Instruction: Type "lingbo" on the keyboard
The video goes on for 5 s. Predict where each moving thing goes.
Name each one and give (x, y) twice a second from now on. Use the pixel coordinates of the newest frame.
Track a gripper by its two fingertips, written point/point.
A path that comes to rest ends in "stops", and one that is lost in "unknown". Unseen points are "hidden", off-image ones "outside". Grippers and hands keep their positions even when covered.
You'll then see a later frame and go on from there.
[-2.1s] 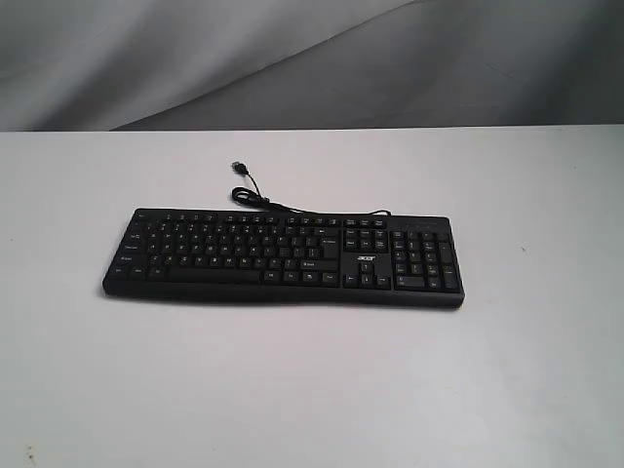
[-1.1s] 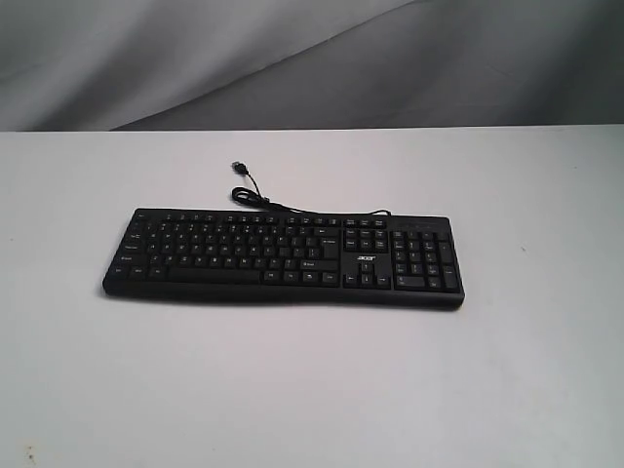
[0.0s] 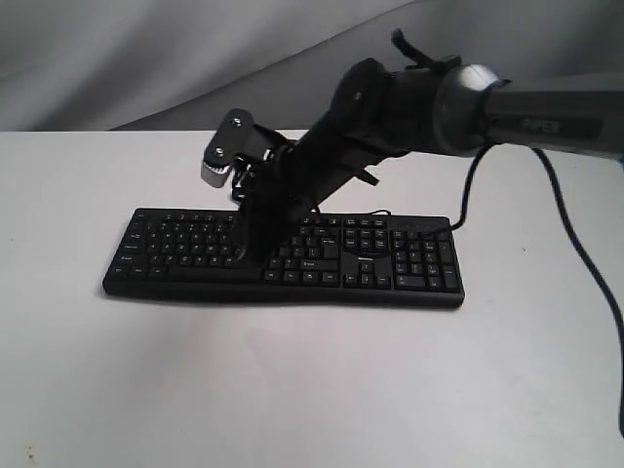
robot's right gripper: (238, 237)/(238, 237) (254, 238)/(254, 238) (263, 249)/(263, 249) (264, 246)/(264, 246) (247, 218)/(247, 218) (246, 231)/(246, 231) (248, 232)/(248, 232) (250, 236)/(250, 236) (227, 244)/(227, 244) (223, 253)/(223, 253) (225, 258)/(225, 258)

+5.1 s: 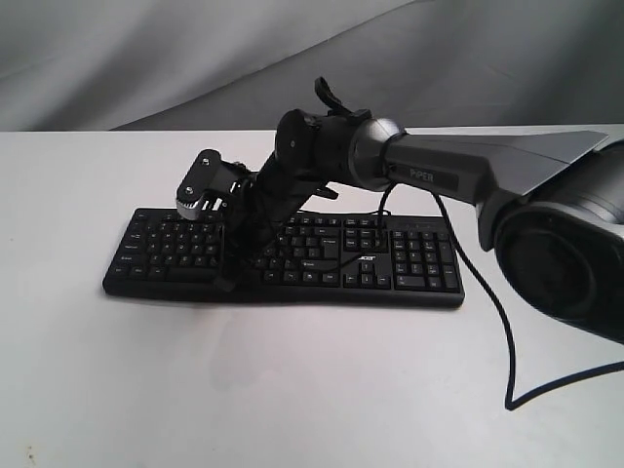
robot's right gripper: (225, 260)/(225, 260) (208, 225)/(208, 225) (206, 236)/(206, 236) (207, 244)/(207, 244) (207, 246)/(207, 246) (209, 244)/(209, 244) (204, 257)/(204, 257) (208, 261)/(208, 261) (209, 255)/(209, 255) (216, 245)/(216, 245) (261, 226)/(261, 226)

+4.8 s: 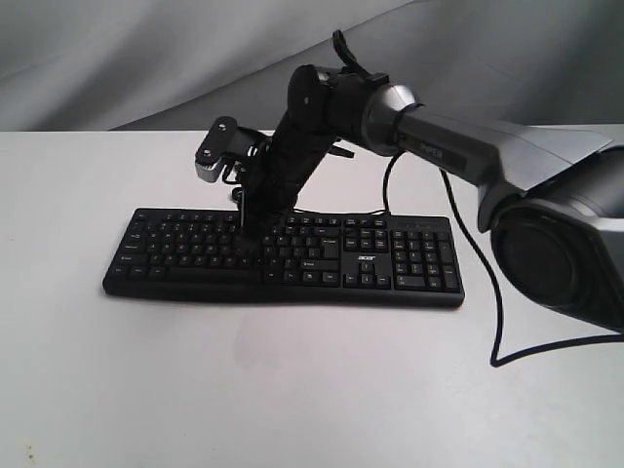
robot's right gripper: (245, 229)/(245, 229) (260, 227)/(260, 227) (259, 236)/(259, 236) (261, 229)/(261, 229) (261, 5)/(261, 5) outside outside outside outside outside outside

